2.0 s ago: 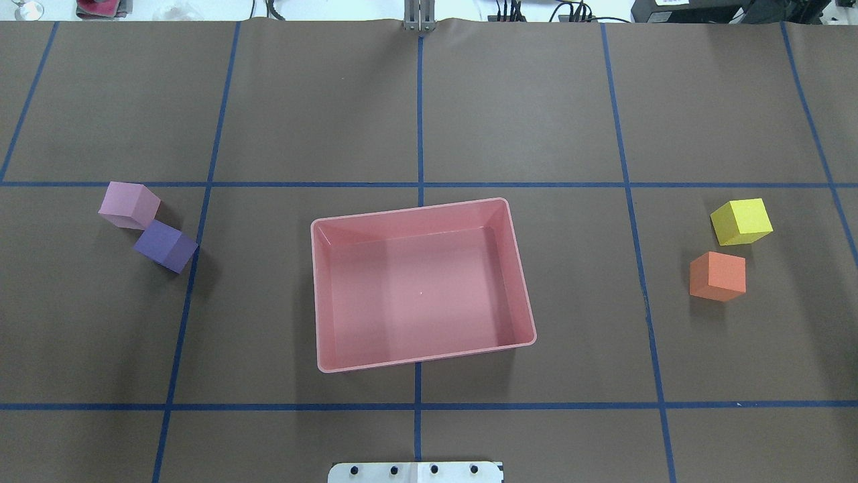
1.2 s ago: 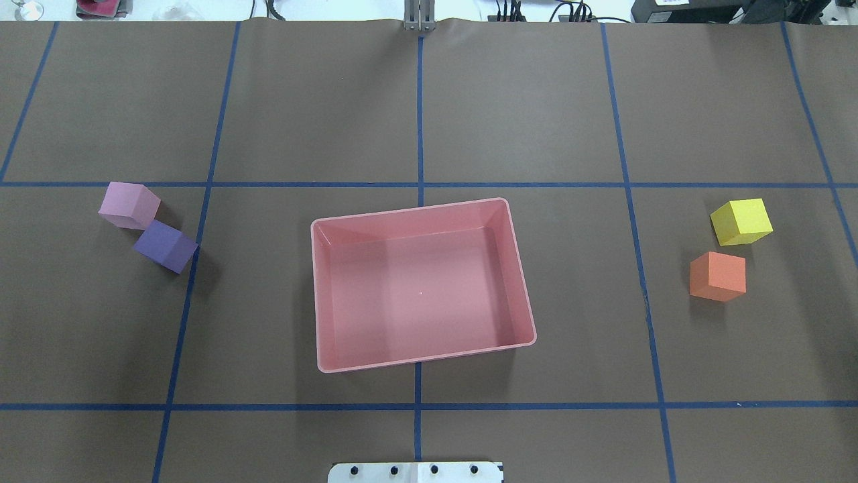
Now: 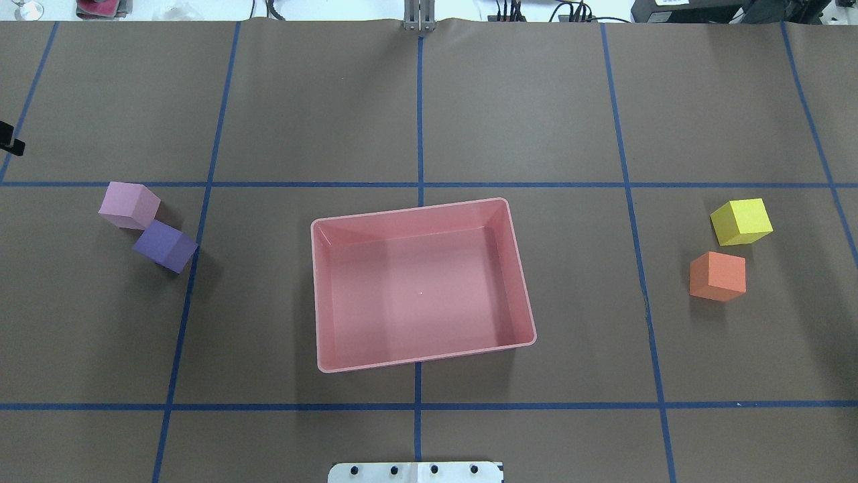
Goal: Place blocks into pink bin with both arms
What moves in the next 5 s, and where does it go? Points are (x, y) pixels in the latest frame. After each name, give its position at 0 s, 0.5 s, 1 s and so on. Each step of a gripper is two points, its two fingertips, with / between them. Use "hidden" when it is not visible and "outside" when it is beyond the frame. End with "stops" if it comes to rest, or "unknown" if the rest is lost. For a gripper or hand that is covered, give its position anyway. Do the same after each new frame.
light pink block: (130, 205) (130, 205) (130, 205) (130, 205) (128, 206) (117, 204) (101, 175) (126, 138) (178, 114) (235, 126) (282, 161)
robot's left gripper: outside/(23, 151) (58, 175)/(104, 171) (97, 186)/(144, 184) (104, 192)/(150, 191) (110, 202)/(153, 201) (103, 200)/(131, 199) (86, 171)/(117, 166) (109, 130)/(143, 122) (163, 112)/(199, 100) (217, 126)/(253, 111) (274, 158)/(309, 141)
robot's right gripper: outside outside outside outside outside outside (852, 164)/outside (715, 188)/(768, 188) (691, 233)/(743, 234) (711, 256)/(764, 258) (706, 265)/(758, 266)

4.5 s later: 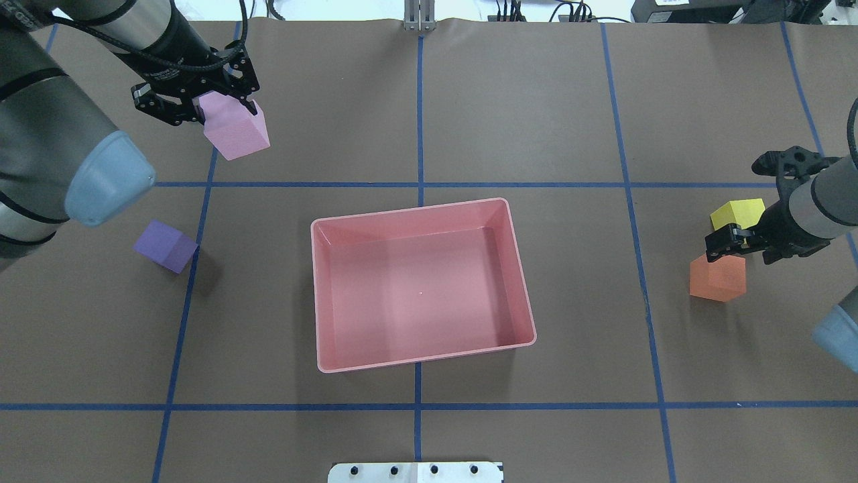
light pink block: (233, 125) (280, 160) (327, 195) (368, 227) (395, 251) (421, 275) (440, 293) stops
orange block: (717, 276) (717, 276) (717, 276) (714, 271) (703, 250) (693, 229) (663, 212) (585, 201) (517, 211) (476, 235) (452, 245)
robot's left gripper: (217, 126)/(252, 111) (273, 156)/(307, 140) (302, 183)/(336, 166) (356, 237)/(389, 220) (359, 264)/(414, 236) (355, 260)/(412, 234) (264, 251)/(327, 243) (168, 245)/(230, 247) (140, 213)/(195, 231) (132, 200)/(182, 222) (146, 201)/(192, 218)
robot's right gripper: (711, 256)/(764, 257) (706, 265)/(758, 266) (697, 268)/(749, 268) (693, 267)/(745, 268) (696, 270)/(732, 271) (691, 246)/(722, 249) (657, 192)/(687, 199) (563, 166)/(599, 175) (501, 201)/(539, 207) (457, 229)/(495, 231) (436, 237)/(476, 238)

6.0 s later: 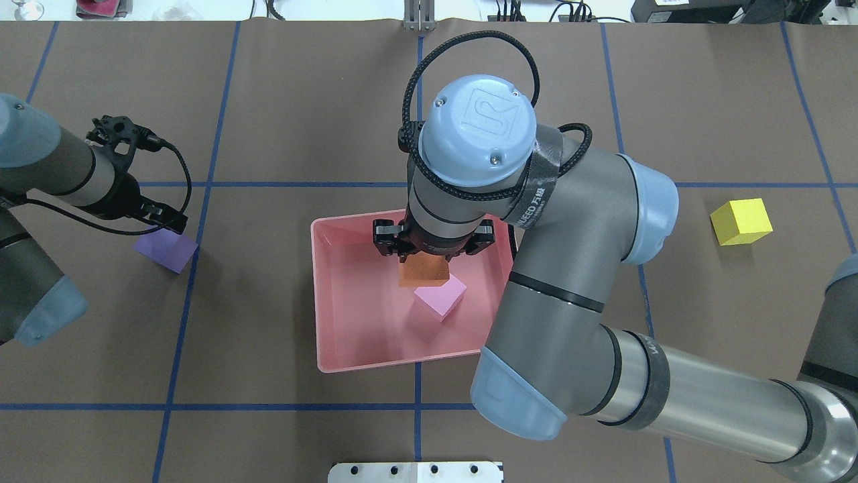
purple block: (166, 247) (166, 247) (166, 247) (166, 247) (166, 247) (168, 250) (174, 255) (164, 227) (182, 194) (251, 186) (334, 236)
orange block: (424, 263) (414, 269) (413, 270) (410, 271) (359, 260) stops
robot's left gripper: (134, 212)/(181, 228) (134, 217)/(181, 231) (135, 220)/(183, 231) (138, 223)/(186, 234) (140, 227)/(188, 239) (150, 239)/(196, 249) (163, 245)/(193, 252) (144, 225)/(176, 232) (157, 165)/(195, 172) (221, 161)/(263, 164) (316, 230)/(359, 229)
robot's right gripper: (405, 257)/(444, 256) (395, 264)/(433, 263) (394, 265)/(432, 263) (390, 264)/(433, 263) (375, 259)/(439, 259) (380, 242)/(445, 244) (424, 194)/(488, 198) (569, 149)/(630, 141) (666, 143)/(722, 125) (725, 152)/(775, 132) (742, 174)/(788, 157)

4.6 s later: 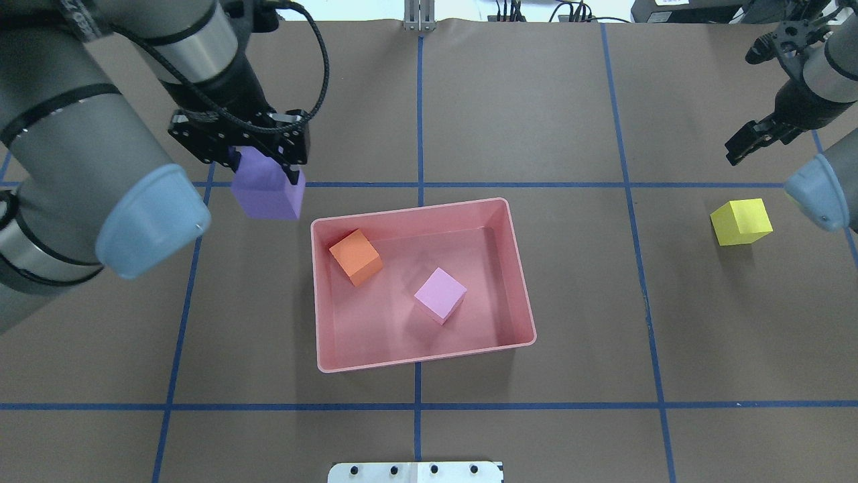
purple block: (268, 184) (342, 243) (359, 263) (371, 272) (374, 272) (374, 273) (374, 277) (381, 284) (396, 291) (402, 297) (363, 302)
yellow block: (741, 221) (741, 221) (741, 221) (741, 221) (741, 221) (741, 221) (741, 221) (743, 223) (742, 223) (740, 224) (729, 205)
robot's left gripper: (250, 177)/(292, 179) (325, 238)/(368, 237) (342, 256)/(384, 254) (351, 264)/(392, 261) (356, 262)/(396, 260) (355, 264)/(395, 262) (355, 267)/(395, 265) (361, 275)/(400, 274) (377, 279)/(415, 277) (373, 279)/(424, 276) (369, 272)/(431, 269)
robot's right gripper: (732, 159)/(780, 139) (743, 177)/(789, 162) (735, 192)/(782, 182) (716, 210)/(762, 201) (715, 214)/(761, 205) (718, 215)/(764, 206) (729, 216)/(776, 207) (733, 222)/(780, 214) (727, 223)/(774, 215) (726, 223)/(762, 216) (724, 209)/(753, 203)

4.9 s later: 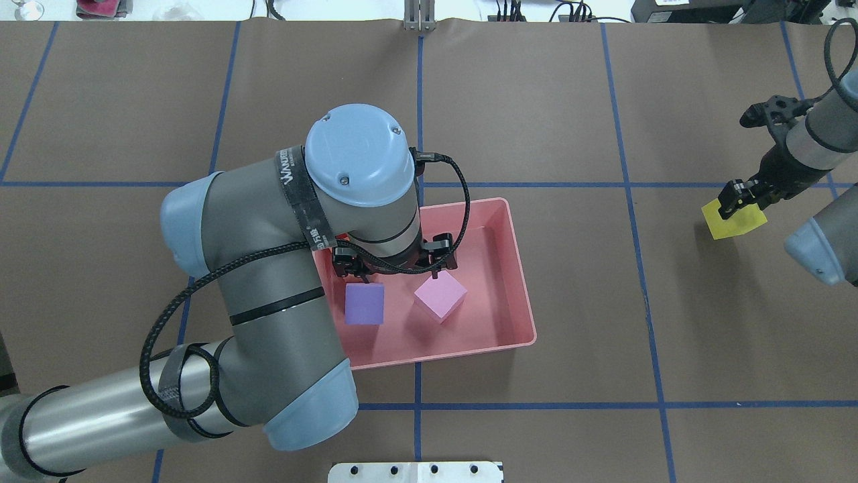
yellow block: (733, 216) (715, 165) (623, 165) (514, 228) (491, 261) (487, 277) stops
robot's left gripper: (370, 275)/(431, 271) (306, 257)/(367, 262) (158, 226)/(218, 242) (108, 207)/(167, 225) (104, 205)/(164, 223) (102, 203)/(161, 221) (63, 181)/(124, 200) outside outside outside outside
robot's right gripper: (724, 215)/(753, 209) (706, 164)/(737, 161) (605, 163)/(637, 162) (496, 226)/(529, 229) (477, 254)/(511, 257) (465, 254)/(525, 259) (477, 240)/(538, 245) (605, 183)/(669, 172) (779, 158)/(837, 139) outside outside

